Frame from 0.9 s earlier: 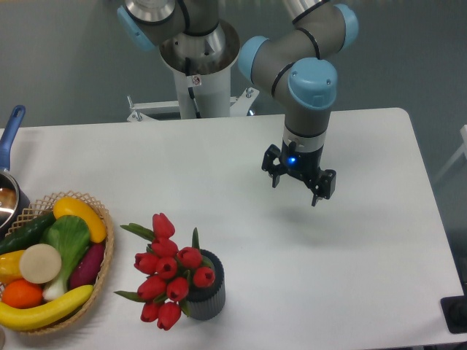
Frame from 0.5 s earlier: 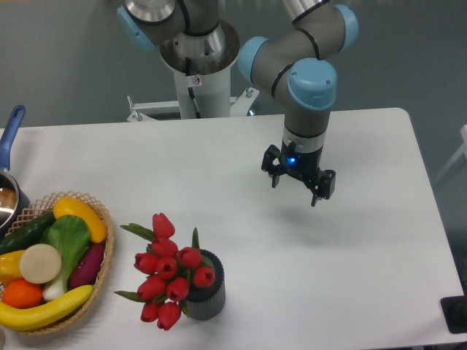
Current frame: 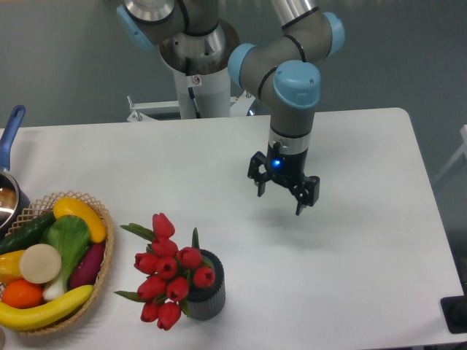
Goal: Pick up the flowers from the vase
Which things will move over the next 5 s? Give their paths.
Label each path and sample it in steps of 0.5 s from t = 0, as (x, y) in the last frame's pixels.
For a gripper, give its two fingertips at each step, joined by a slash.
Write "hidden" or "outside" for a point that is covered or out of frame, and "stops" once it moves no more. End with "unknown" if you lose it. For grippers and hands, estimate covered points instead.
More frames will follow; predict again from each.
red tulip bouquet: (172, 273) (172, 273) (172, 273) (172, 273) (172, 273) (172, 273) (172, 272) (172, 269) (175, 262) (172, 243) (183, 229)
gripper: (296, 212)/(261, 195) (266, 221)/(231, 201) (236, 226)/(201, 201) (232, 241)/(195, 210) (237, 272)/(201, 239) (214, 284)/(181, 248) (199, 291)/(168, 254) (181, 277)/(181, 277) (185, 275)/(185, 275) (176, 257)/(176, 257) (184, 248)/(184, 248)

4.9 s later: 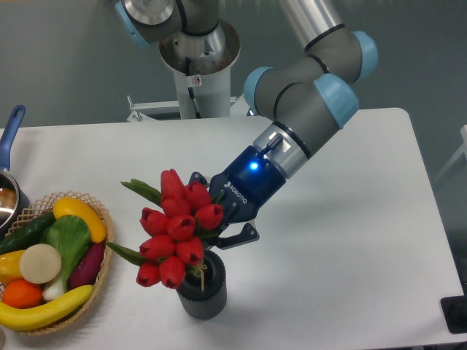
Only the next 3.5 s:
red tulip bouquet: (179, 231) (198, 223) (236, 204) (290, 187) (345, 189) (326, 209) (307, 228) (296, 235)
gripper: (181, 250)/(181, 250) (194, 244)/(194, 244) (218, 234)/(218, 234) (276, 209)/(276, 209) (347, 209)/(347, 209) (325, 217)/(325, 217) (310, 218)/(310, 218) (297, 220)/(297, 220)

